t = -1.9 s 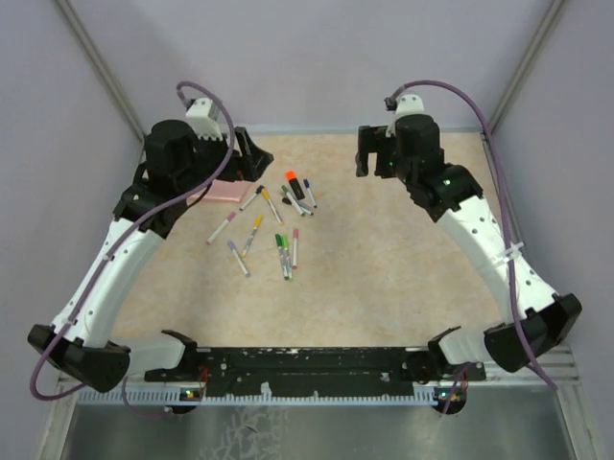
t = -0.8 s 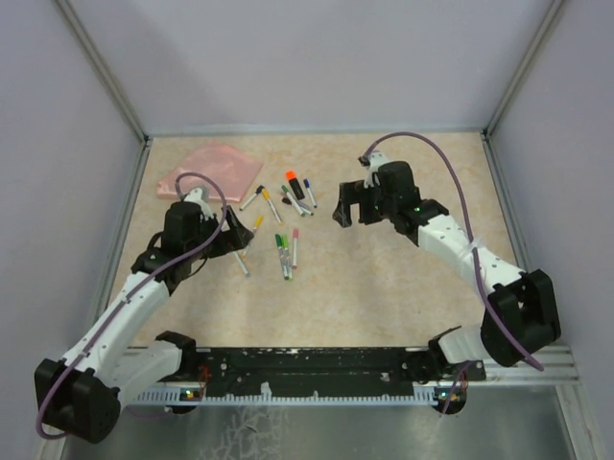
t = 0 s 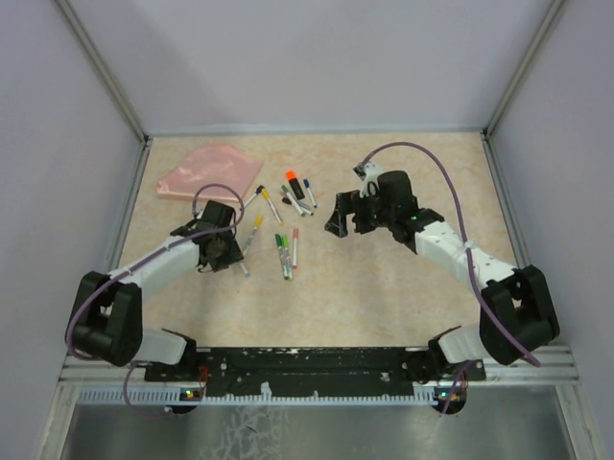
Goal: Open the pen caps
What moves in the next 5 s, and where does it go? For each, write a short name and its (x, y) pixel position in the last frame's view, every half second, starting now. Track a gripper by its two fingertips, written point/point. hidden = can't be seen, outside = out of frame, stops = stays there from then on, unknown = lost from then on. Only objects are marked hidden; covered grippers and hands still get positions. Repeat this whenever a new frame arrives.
white pen body with blue end: (240, 261) (240, 261) (241, 246) (242, 231) (264, 216) (292, 199) (306, 194) (306, 198) (305, 202) (306, 206) (307, 208)
light blue pen cap: hidden hidden hidden hidden hidden (296, 170) (302, 169) (302, 175) (301, 180) (302, 186) (303, 188)
robot's left gripper: (229, 265)/(240, 260) (234, 264)/(244, 259) (237, 262)/(239, 261) (237, 247)/(237, 247) (280, 219)/(280, 219) (298, 199)/(298, 199) (309, 196)/(309, 196) (295, 187)/(308, 190) (284, 165)/(289, 166) (299, 176)/(303, 177) (305, 179)/(305, 179)
robot's right gripper: (326, 227)/(351, 219) (325, 227)/(350, 220) (325, 227)/(349, 219) (311, 223)/(327, 217) (308, 212)/(315, 210) (304, 214)/(308, 212) (297, 212)/(298, 212) (297, 216)/(298, 216) (297, 225)/(298, 224) stops

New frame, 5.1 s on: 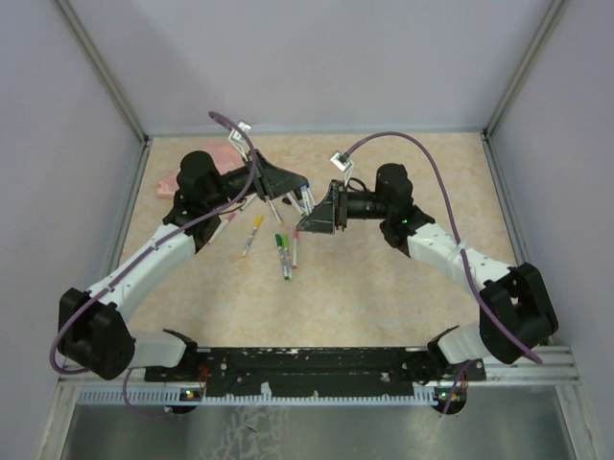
white pen body with blue end: (307, 209) (309, 214) (309, 215) (311, 220) (318, 238) (338, 263) (341, 278) (333, 284) stops
robot's left gripper: (306, 180)/(306, 180) (305, 182)/(305, 182) (307, 188)/(309, 188) (307, 185)/(307, 185) (267, 105)/(267, 105) (278, 175)/(278, 175) (274, 218)/(274, 218) (263, 228)/(263, 228) (265, 234)/(265, 234) (284, 248)/(284, 248) (322, 247)/(322, 247)
robot's right gripper: (296, 226)/(299, 223) (298, 215)/(298, 215) (298, 219)/(299, 218) (298, 219)/(299, 219) (307, 246)/(308, 246) (332, 261)/(334, 261) (336, 288)/(339, 287) (330, 287)/(334, 286) (326, 288)/(336, 287) (332, 260)/(350, 259) (350, 274)/(373, 273)

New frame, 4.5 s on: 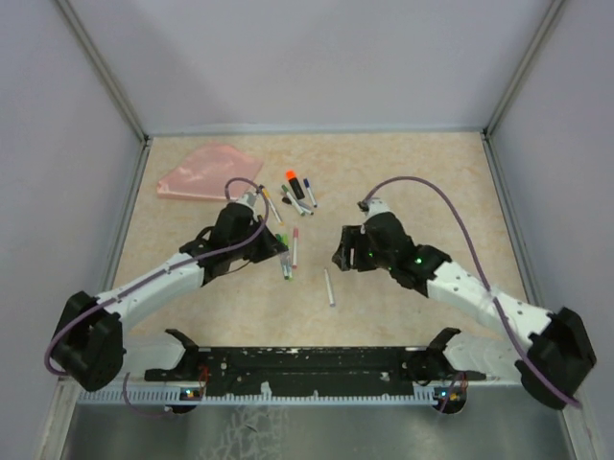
white pen body with yellow end: hidden hidden hidden (250, 239) (250, 239) (250, 239) (250, 239) (252, 240) (267, 227) (288, 219) (302, 217)
yellow pen cap: hidden hidden hidden hidden (258, 221) hidden hidden (258, 222) (265, 201) (282, 191) (297, 189)
robot's left gripper: (286, 249)/(286, 249) (323, 247)/(323, 247) (318, 250)/(323, 249) (315, 240)/(324, 239) (256, 233)/(281, 237) (247, 233)/(262, 237) (250, 234)/(257, 236) (251, 239)/(251, 239) (270, 217)/(270, 217) (287, 211)/(287, 211) (303, 211)/(303, 211)
robot's right gripper: (333, 259)/(352, 257) (351, 274)/(374, 272) (354, 268)/(377, 268) (350, 267)/(371, 266) (339, 267)/(357, 264) (335, 269)/(352, 266) (333, 266)/(351, 264) (327, 255)/(343, 252) (320, 235)/(331, 228) (299, 227)/(309, 218) (296, 229)/(305, 222)

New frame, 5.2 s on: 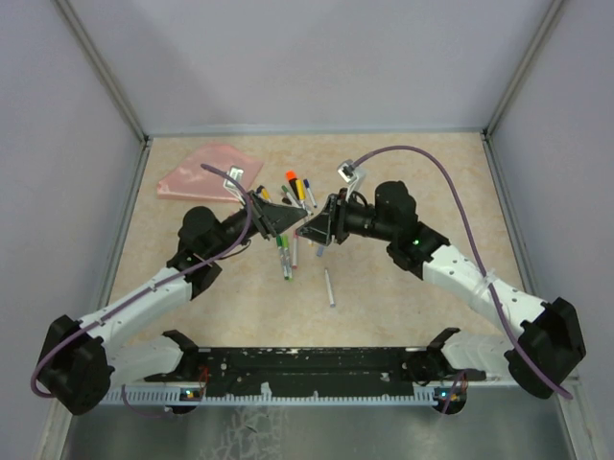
white pen body with yellow end: (306, 217) (306, 220) (305, 222) (305, 225) (306, 232) (306, 239) (320, 252) (339, 267) (343, 276) (343, 283) (342, 289)
yellow pen cap: (300, 189) (300, 192) (299, 195) (298, 195) (286, 171) (275, 146) (268, 161) (262, 190) (266, 204) (273, 215) (282, 226)
robot's left gripper: (306, 211)/(306, 211) (306, 209)/(308, 210) (282, 191)/(293, 196) (294, 193)/(301, 194) (303, 197)/(305, 197) (298, 174)/(298, 174) (265, 103)/(265, 103) (263, 177)/(263, 177) (267, 204)/(267, 204) (270, 209)/(270, 209) (285, 220)/(285, 220)
robot's right gripper: (297, 230)/(304, 225) (299, 225)/(299, 225) (297, 231)/(297, 231) (296, 233)/(297, 233) (295, 236)/(295, 236) (295, 234)/(295, 233) (310, 257)/(311, 256) (335, 272)/(336, 272) (345, 291)/(347, 291) stops

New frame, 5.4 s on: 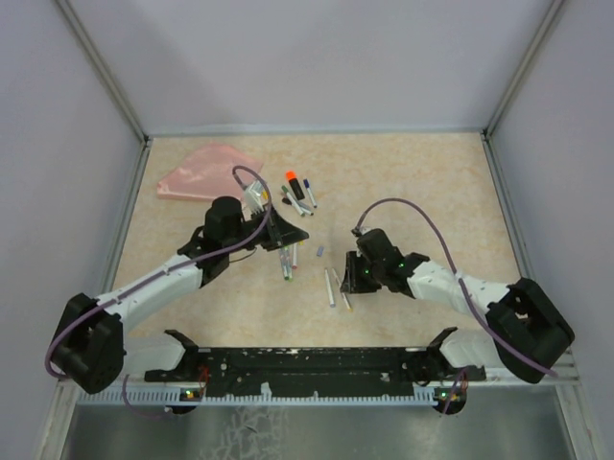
yellow pen cap: (302, 239) (322, 244) (326, 251) (329, 257) stops
robot's left gripper: (307, 235)/(307, 235) (324, 241)/(324, 241) (329, 253)/(330, 253) (327, 256)/(330, 256) (325, 256)/(332, 256) (312, 230)/(327, 232) (287, 236)/(302, 239) (291, 238)/(301, 240) (294, 241)/(296, 242) (297, 242)/(297, 242) (300, 226)/(300, 226)
robot's right gripper: (341, 289)/(348, 289) (349, 271)/(356, 271) (366, 268)/(373, 269) (367, 269)/(374, 270) (367, 270)/(374, 271) (359, 271)/(366, 271) (356, 272)/(362, 272) (355, 271)/(361, 271) (355, 272)/(361, 272) (350, 272)/(358, 272) (330, 252)/(341, 245)

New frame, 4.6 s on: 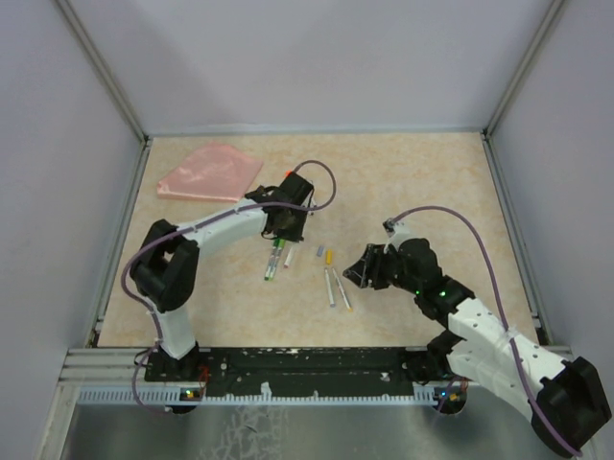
white pen body with pink end: (292, 249) (295, 241) (306, 235) (314, 239) (315, 239) (312, 242) (311, 244) (311, 244) (310, 242) (310, 241) (311, 247)
pink pen cap: hidden (297, 218) (302, 210) (312, 214) (313, 215) (310, 218) (308, 220) (308, 220) hidden hidden hidden
robot's left gripper: (297, 240)/(297, 240) (299, 226)/(299, 226) (305, 219)/(305, 219) (314, 225)/(314, 225) (316, 225)/(316, 225) (300, 215)/(311, 217) (312, 214)/(318, 215) (318, 219)/(318, 219) (316, 220)/(316, 220) (314, 212)/(314, 212) (285, 133)/(285, 133)
robot's right gripper: (345, 271)/(358, 270) (326, 246)/(336, 239) (304, 246)/(315, 239) (304, 248)/(313, 243) (306, 247)/(307, 246) (304, 251)/(305, 251) (302, 254)/(303, 253) (302, 254)/(303, 254) (302, 241)/(308, 238) (300, 239)/(301, 239) (298, 246)/(299, 246)

